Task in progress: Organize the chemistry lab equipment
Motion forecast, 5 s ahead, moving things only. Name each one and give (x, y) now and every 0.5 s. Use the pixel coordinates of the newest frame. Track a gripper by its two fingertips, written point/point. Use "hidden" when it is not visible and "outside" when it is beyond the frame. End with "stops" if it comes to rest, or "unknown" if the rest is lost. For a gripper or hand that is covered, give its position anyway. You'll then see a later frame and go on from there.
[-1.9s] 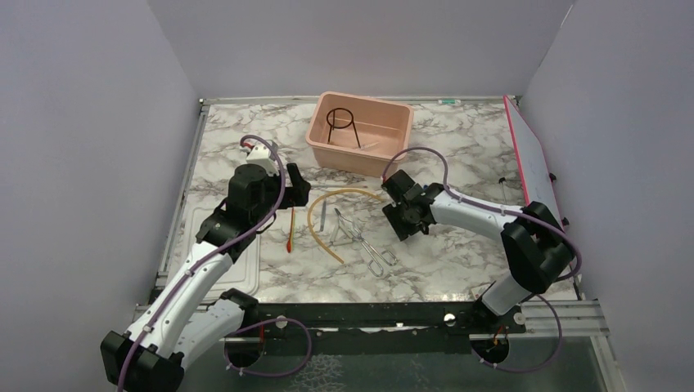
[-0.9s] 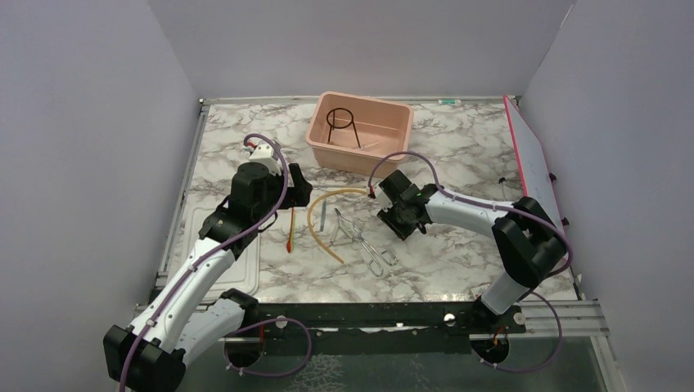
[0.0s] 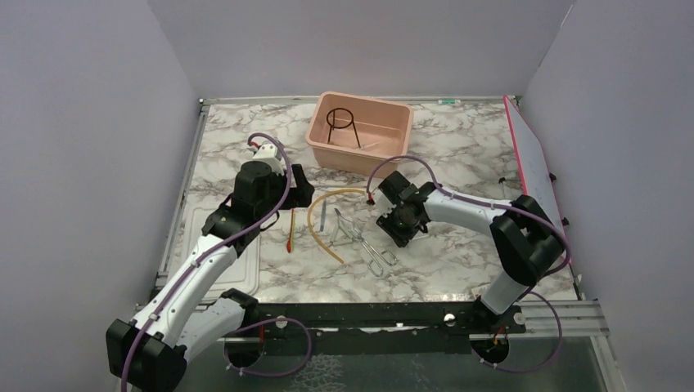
robot's left gripper: (285, 187)/(312, 187) (286, 188)/(313, 187) (286, 187)/(314, 187) (287, 187)/(314, 187) (297, 188)/(322, 189) (328, 190)/(346, 197) (366, 196)/(371, 200) (368, 198)/(369, 199) (362, 201)/(363, 203) (361, 208)/(362, 211) (333, 183)/(353, 206)
robot's right gripper: (399, 244)/(406, 236) (410, 239)/(414, 232) (412, 242)/(417, 231) (413, 239)/(414, 237) (394, 224)/(396, 221) (368, 184)/(369, 183) (366, 178)/(367, 178) (366, 182)/(372, 180) (364, 190)/(369, 186) (364, 192)/(365, 191) (391, 174)/(394, 174)

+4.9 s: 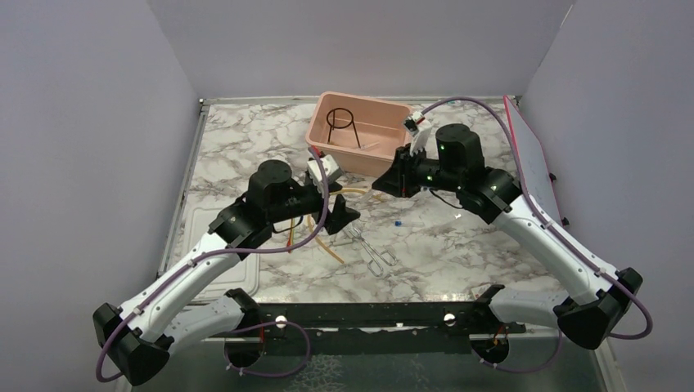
robot's left gripper: (344, 188)/(360, 213) (325, 181)/(349, 199) stops
robot's right gripper: (375, 183)/(377, 182) (419, 185)/(422, 185) (436, 183)/(439, 183) (429, 185)/(432, 186) (429, 187)/(432, 187) (430, 187)/(433, 188) (428, 194)/(431, 194) (424, 193)/(432, 193) (426, 192)/(433, 192) (427, 195)/(432, 195) (426, 197)/(436, 197)

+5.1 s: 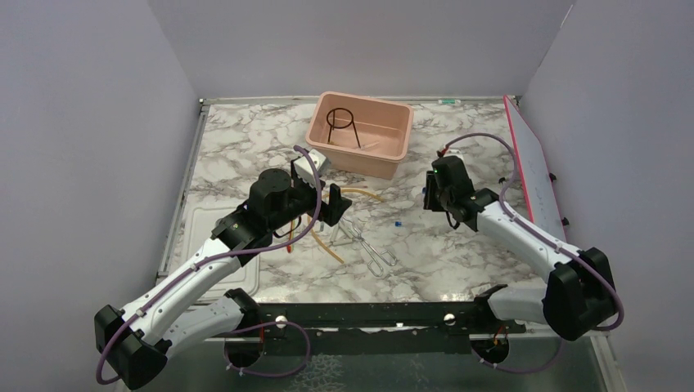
blue-capped test tube: (406, 222) (406, 222) hidden hidden hidden (383, 191) (378, 186) (379, 184) (383, 178) (378, 185) (377, 183)
robot's left gripper: (328, 184)/(352, 201) (328, 184)/(352, 201) (327, 184)/(351, 200) (327, 183)/(351, 200) (327, 183)/(351, 200) (339, 193)/(360, 205) (370, 194)/(382, 200) (381, 198)/(382, 199) (380, 185)/(381, 189) (375, 192)/(376, 196) (360, 174)/(373, 197)
robot's right gripper: (427, 198)/(437, 199) (416, 215)/(427, 215) (397, 221)/(413, 216) (400, 226)/(409, 222) (400, 225)/(403, 224) (389, 201)/(391, 200) (376, 181)/(377, 181) (375, 181)/(379, 181) (383, 173)/(391, 169) (380, 180)/(384, 178) (384, 176)/(385, 175)

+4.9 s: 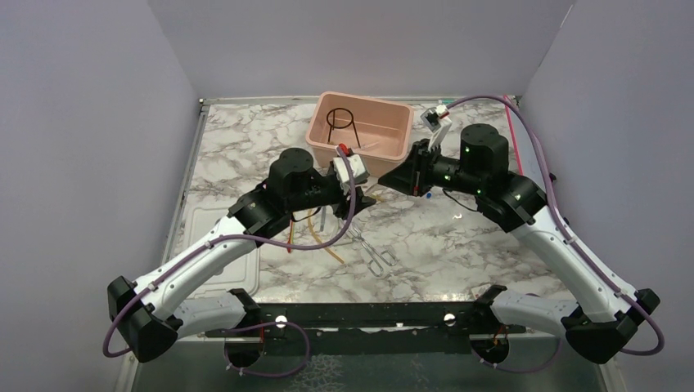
blue-capped test tube: (377, 183) hidden (427, 198) (427, 200) (427, 201) (427, 202) hidden hidden hidden hidden hidden
robot's left gripper: (368, 181)/(376, 200) (327, 172)/(349, 192) (325, 181)/(347, 200) (325, 181)/(347, 200) (326, 182)/(348, 200) (326, 182)/(348, 201) (327, 183)/(348, 202) (320, 182)/(344, 195) (277, 172)/(308, 175) (271, 173)/(304, 175) (267, 173)/(300, 177)
robot's right gripper: (381, 179)/(382, 178) (416, 184)/(418, 184) (434, 197)/(437, 198) (435, 197)/(438, 198) (435, 197)/(437, 198) (431, 199)/(436, 200) (432, 196)/(439, 197) (407, 194)/(417, 194) (358, 228)/(370, 224) (346, 217)/(352, 215) (355, 214)/(355, 213)

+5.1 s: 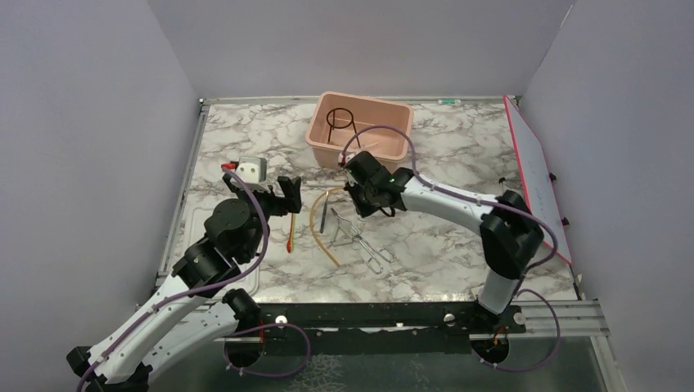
yellow rubber tubing: (329, 214) (331, 183) (340, 173) (340, 187) (339, 196) (345, 195) stops
clear plastic pipette: (359, 214) (373, 188) (374, 179) (378, 188) (388, 195) (389, 187) (380, 163) (373, 144) (372, 146) hidden (372, 146)
robot's left gripper: (265, 174)/(298, 177) (261, 173)/(294, 176) (268, 174)/(301, 177) (287, 177)/(319, 181) (280, 175)/(313, 178) (280, 175)/(312, 178) (278, 175)/(311, 177) (284, 175)/(316, 177) (287, 175)/(319, 177) (270, 166)/(304, 166) (271, 175)/(303, 174)
robot's right gripper: (359, 210)/(359, 210) (363, 173)/(364, 172) (366, 160)/(366, 160) (360, 183)/(361, 183) (384, 188)/(385, 187) (382, 182)/(382, 181) (374, 140)/(374, 139) (370, 146)/(371, 144) (366, 144)/(370, 135) (352, 168)/(361, 160) (370, 238)/(381, 230)

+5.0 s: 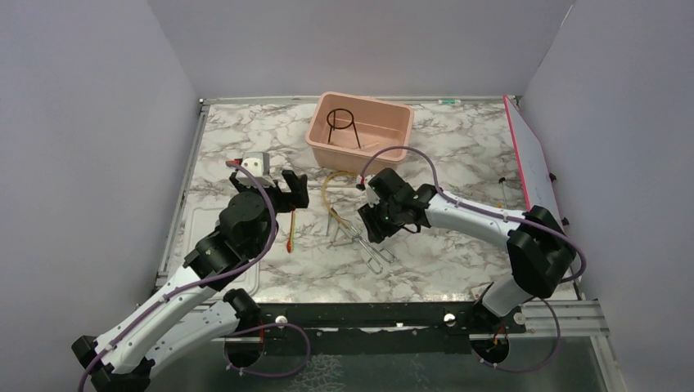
metal crucible tongs: (367, 246) (367, 246) (371, 247) (377, 248) (378, 248) (378, 248) (379, 243) (377, 237) (371, 234) (367, 235) (364, 224)
robot's left gripper: (272, 175)/(304, 175) (275, 177)/(307, 176) (276, 178)/(308, 178) (278, 179)/(310, 179) (279, 179)/(311, 179) (279, 179)/(311, 179) (292, 186)/(322, 187) (333, 214)/(356, 213) (361, 209)/(372, 209) (370, 207)/(370, 207) (364, 198)/(364, 198)
robot's right gripper: (370, 239)/(381, 231) (364, 252)/(373, 244) (380, 252)/(383, 250) (370, 236)/(379, 231) (350, 219)/(358, 215) (348, 215)/(353, 212) (351, 208)/(352, 208) (356, 188)/(356, 187) (356, 181)/(357, 181) (351, 183)/(362, 179) (363, 210)/(376, 200)

